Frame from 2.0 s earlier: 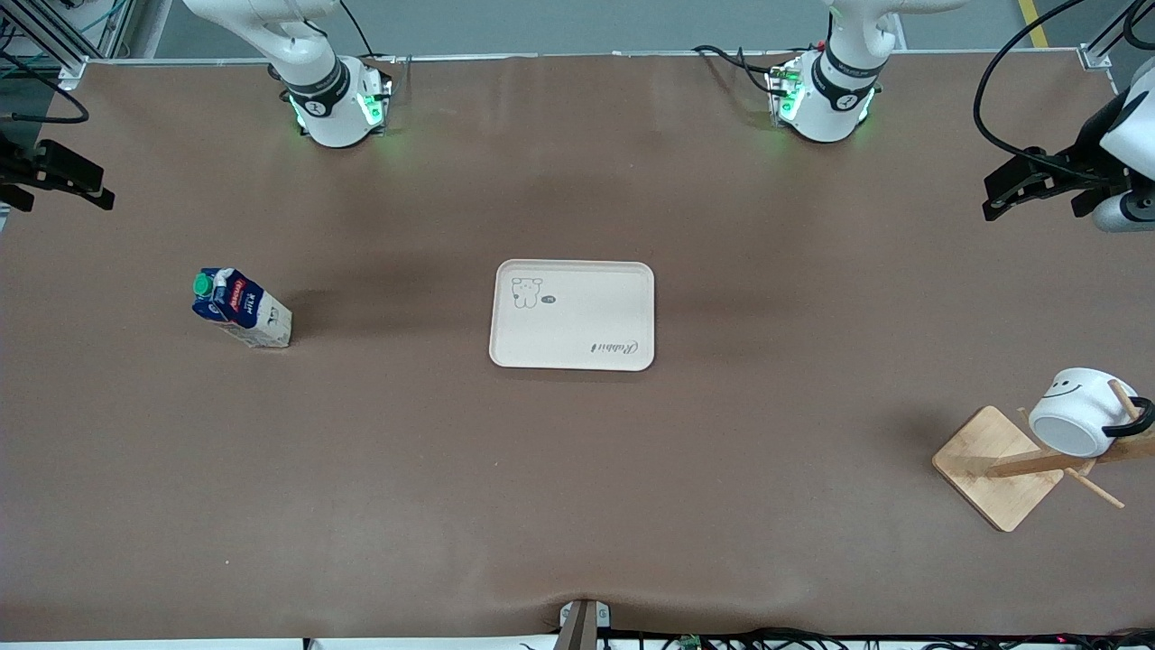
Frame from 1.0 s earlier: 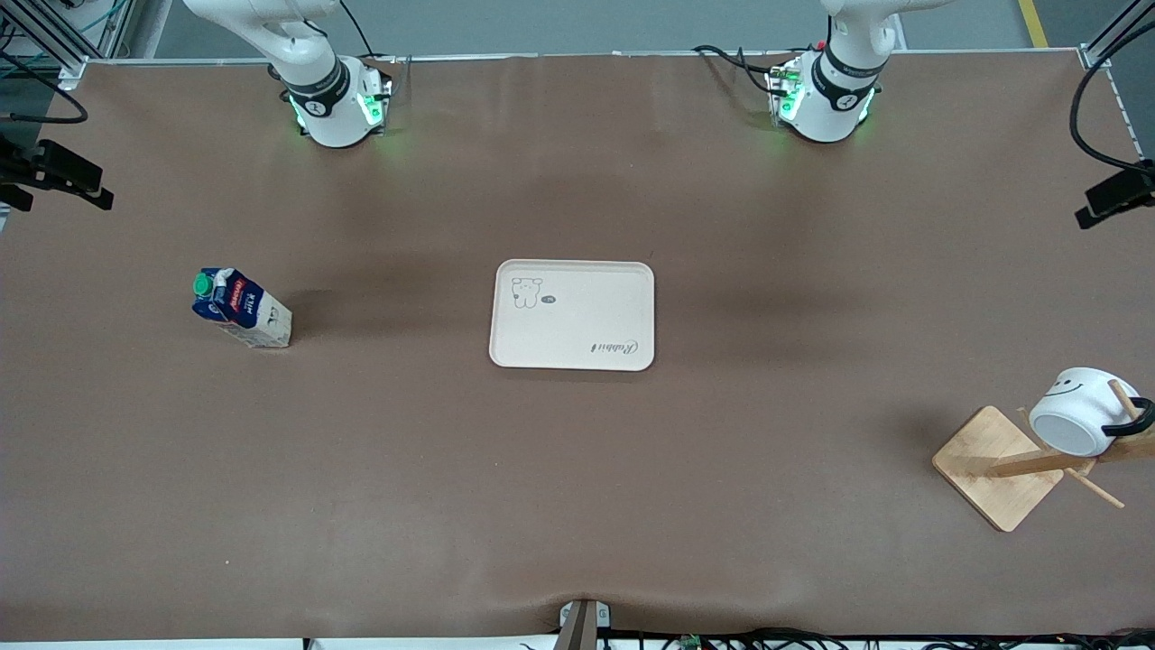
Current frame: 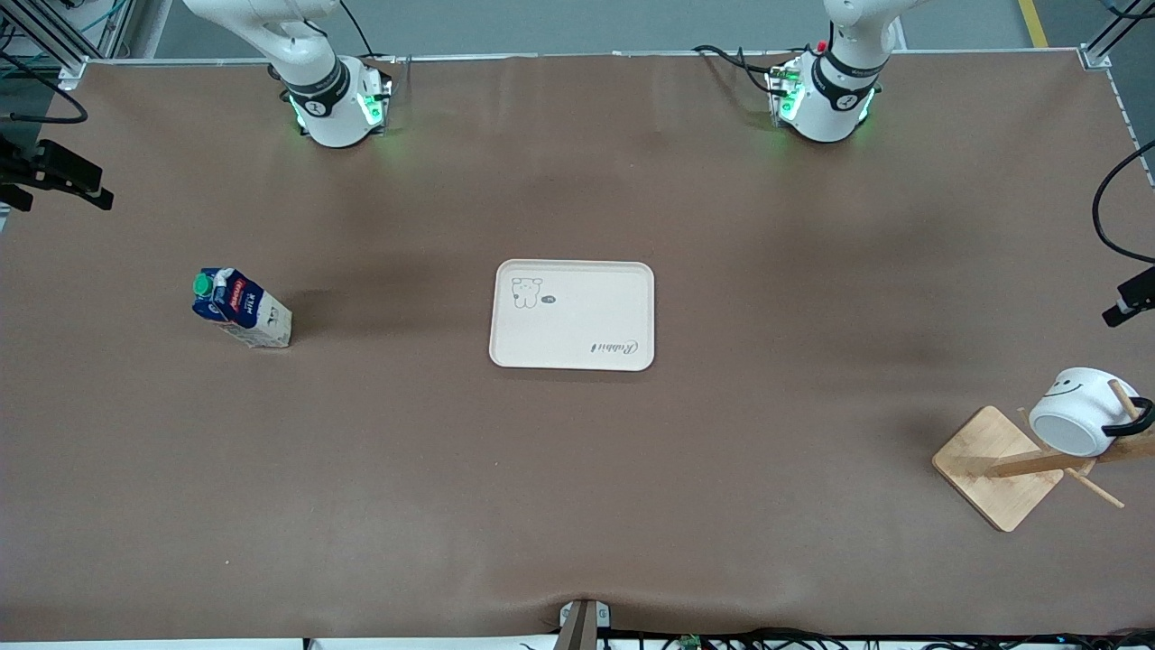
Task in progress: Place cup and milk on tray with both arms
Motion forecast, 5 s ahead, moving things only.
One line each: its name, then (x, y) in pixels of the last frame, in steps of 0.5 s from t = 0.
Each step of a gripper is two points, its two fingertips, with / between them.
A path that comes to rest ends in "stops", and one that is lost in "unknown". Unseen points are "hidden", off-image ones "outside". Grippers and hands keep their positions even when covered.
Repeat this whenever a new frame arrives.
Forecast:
white smiley cup: (1086, 412) (1086, 412) (1085, 416) (1088, 415) (1092, 412) (1055, 395) (1018, 378) (981, 362) (889, 335) (766, 308) hidden
robot's left gripper: (1111, 322)/outside (1102, 363)/outside (1092, 377)/(1135, 393) (1089, 388)/(1112, 398) (1088, 393)/(1097, 397) (1075, 387)/(1079, 389) (1054, 360)/(1056, 361) (981, 347)/(983, 347) (881, 330)/(884, 328) (752, 308)/(755, 306) (643, 284)/(647, 281)
robot's right gripper: (33, 204)/(108, 203) (38, 200)/(112, 199) (39, 200)/(112, 199) (38, 200)/(112, 199) (36, 200)/(111, 199) (33, 200)/(108, 198) (26, 201)/(102, 200) (25, 202)/(101, 201) (32, 216)/(107, 215) (89, 257)/(156, 255) (132, 257)/(182, 259)

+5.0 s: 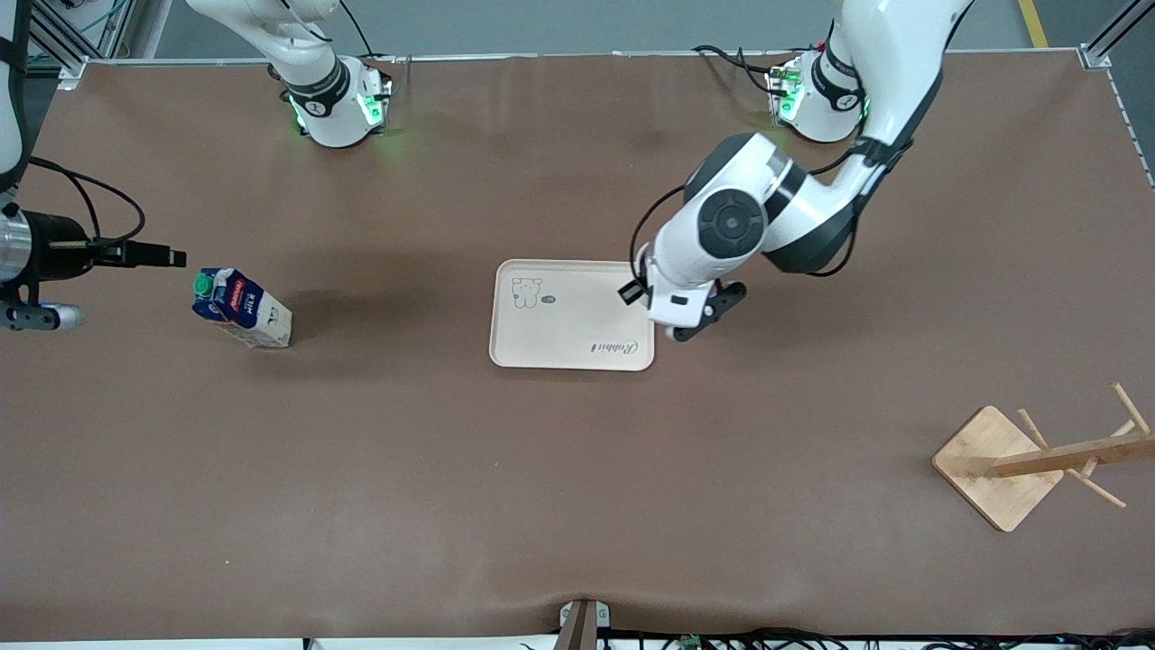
blue and white milk carton: (244, 309) (244, 309) (244, 309) (244, 309) (244, 309) (244, 309) (273, 309) (303, 309) (364, 308) (472, 306) hidden
robot's left gripper: (641, 283)/(644, 281) (610, 285)/(613, 283) (605, 296)/(608, 294) (599, 313)/(614, 300) (641, 367)/(682, 334) (760, 369)/(813, 341) (875, 335)/(940, 319) (963, 299)/(1035, 288) (1004, 261)/(1086, 249) (989, 228)/(1069, 219) (982, 208)/(1061, 199)
robot's right gripper: (133, 257)/(183, 259) (177, 282)/(228, 287) (166, 285)/(221, 289) (183, 285)/(238, 287) (181, 291)/(237, 289) (185, 294)/(240, 292) (201, 284)/(232, 283) (221, 274)/(253, 270) (329, 279)/(364, 274) (442, 282)/(472, 279) (483, 286)/(511, 283)

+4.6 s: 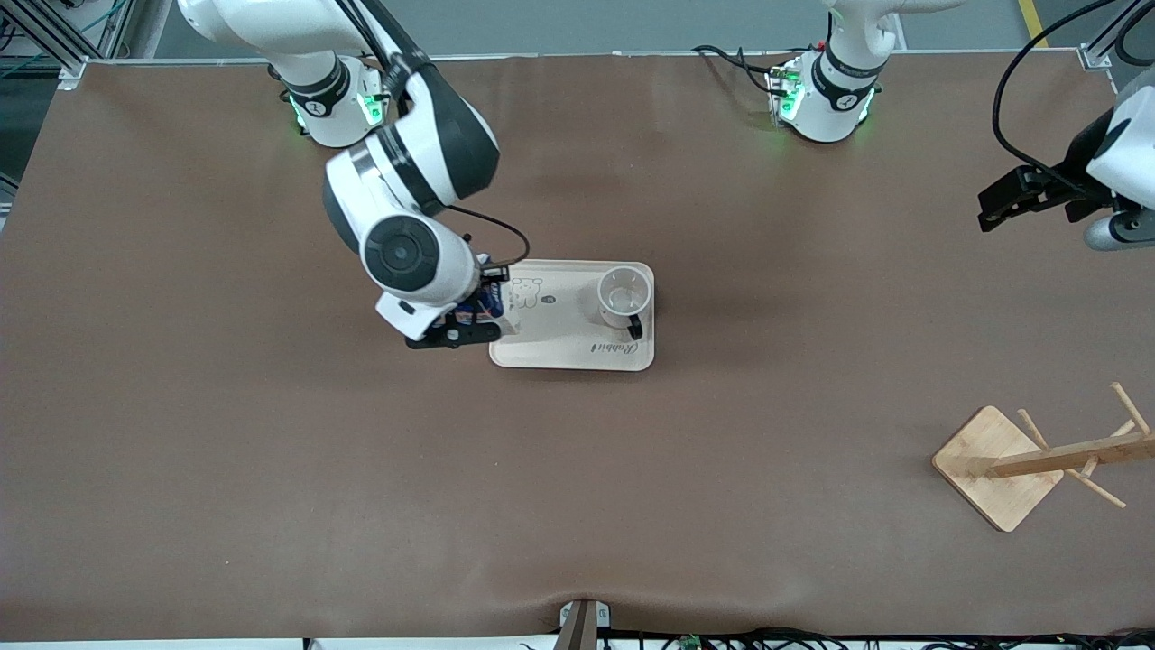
blue and white milk carton: (491, 305) hidden hidden hidden hidden hidden hidden (523, 307) stops
robot's left gripper: (986, 224)/(1065, 215) (983, 207)/(1062, 198) (985, 209)/(1063, 200) (990, 209)/(1068, 200) (1002, 209)/(1081, 198) (1005, 208)/(1084, 197) (1005, 208)/(1084, 196) (1004, 204)/(1083, 193) stops
robot's right gripper: (456, 283)/(486, 280) (486, 284)/(515, 282) (493, 283)/(521, 280) (499, 288)/(527, 286) (495, 290)/(534, 292) (489, 291)/(540, 296) (501, 288)/(554, 291) (504, 288)/(560, 290) (449, 287)/(508, 294) (301, 288)/(364, 310) (136, 264)/(205, 289)

